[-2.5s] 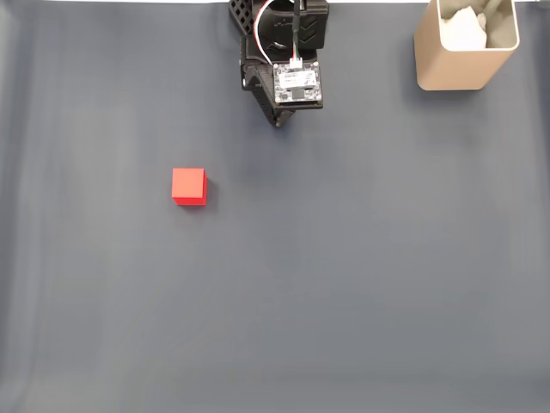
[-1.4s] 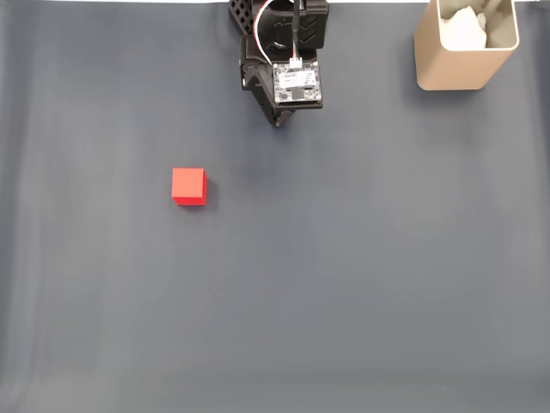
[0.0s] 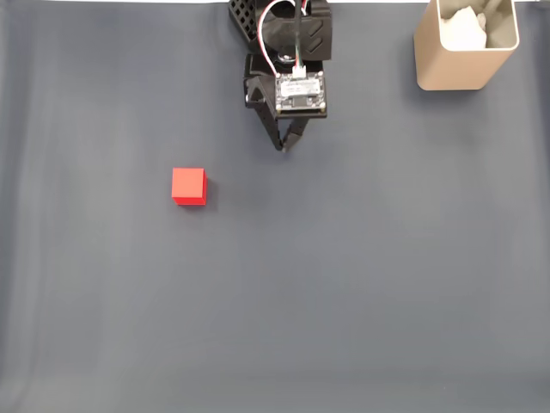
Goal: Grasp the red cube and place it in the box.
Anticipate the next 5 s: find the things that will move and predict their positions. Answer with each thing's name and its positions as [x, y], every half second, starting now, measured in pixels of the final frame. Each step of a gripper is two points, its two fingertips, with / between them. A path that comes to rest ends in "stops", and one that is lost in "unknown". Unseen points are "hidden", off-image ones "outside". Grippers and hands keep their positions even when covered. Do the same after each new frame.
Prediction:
black robot gripper: [279, 149]/[284, 151] [289, 166]/[297, 168] [246, 155]/[253, 157] [197, 160]/[204, 162] [183, 171]/[189, 172] [184, 176]/[191, 178] [180, 176]/[188, 178] [178, 176]/[227, 183] [168, 181]/[232, 192] [162, 185]/[238, 199] [167, 185]/[243, 198]

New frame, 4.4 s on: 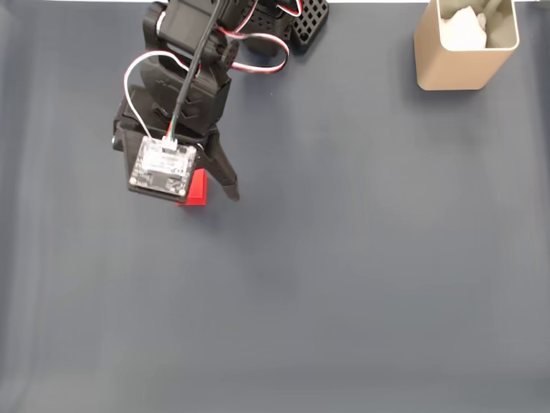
red cube: [189, 186] [189, 186] [189, 186] [189, 186] hidden hidden hidden hidden hidden [283, 171] [328, 138]
black robot gripper: [161, 185]/[236, 200] [167, 184]/[242, 197] [170, 191]/[247, 202] [171, 193]/[248, 203] [178, 193]/[255, 200] [180, 193]/[257, 200] [183, 194]/[238, 200] [197, 191]/[233, 196] [228, 184]/[266, 188] [259, 177]/[300, 180] [313, 146]/[348, 140]

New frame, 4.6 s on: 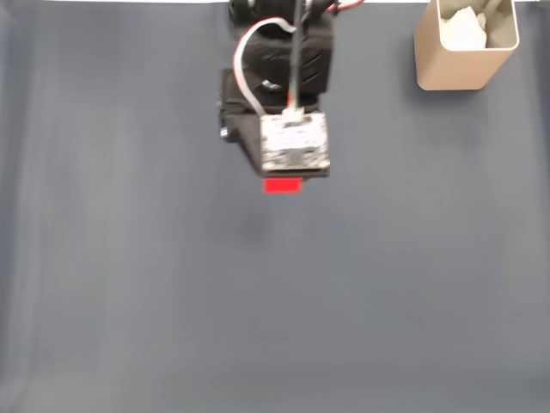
red cube: [283, 171] [340, 130] [397, 89] [440, 50] [457, 22] [469, 10] [481, 7] [484, 5] [488, 2] [483, 8] [467, 24]
black robot gripper: [266, 176]/[307, 179] [324, 139]/[358, 131] [383, 102]/[410, 82] [429, 67]/[447, 39] [451, 40]/[460, 10] [468, 26]/[471, 0] [481, 21]/[482, 0] [485, 15]/[485, 0] [489, 9]/[488, 0] [493, 6]/[490, 0] [495, 10]/[492, 0]

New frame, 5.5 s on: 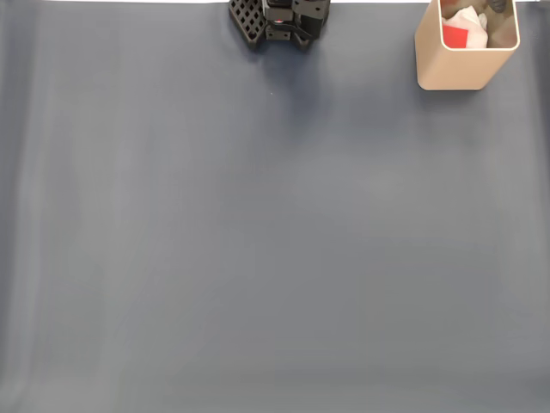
black robot gripper: [498, 12]/[495, 0] [502, 12]/[498, 0] [501, 19]/[503, 10] [477, 62]/[480, 56] [431, 112]/[437, 108] [357, 157]/[365, 155] [297, 174]/[306, 174] [278, 159]/[286, 161] [269, 150]/[276, 152] [269, 138]/[275, 141] [272, 123]/[277, 125]

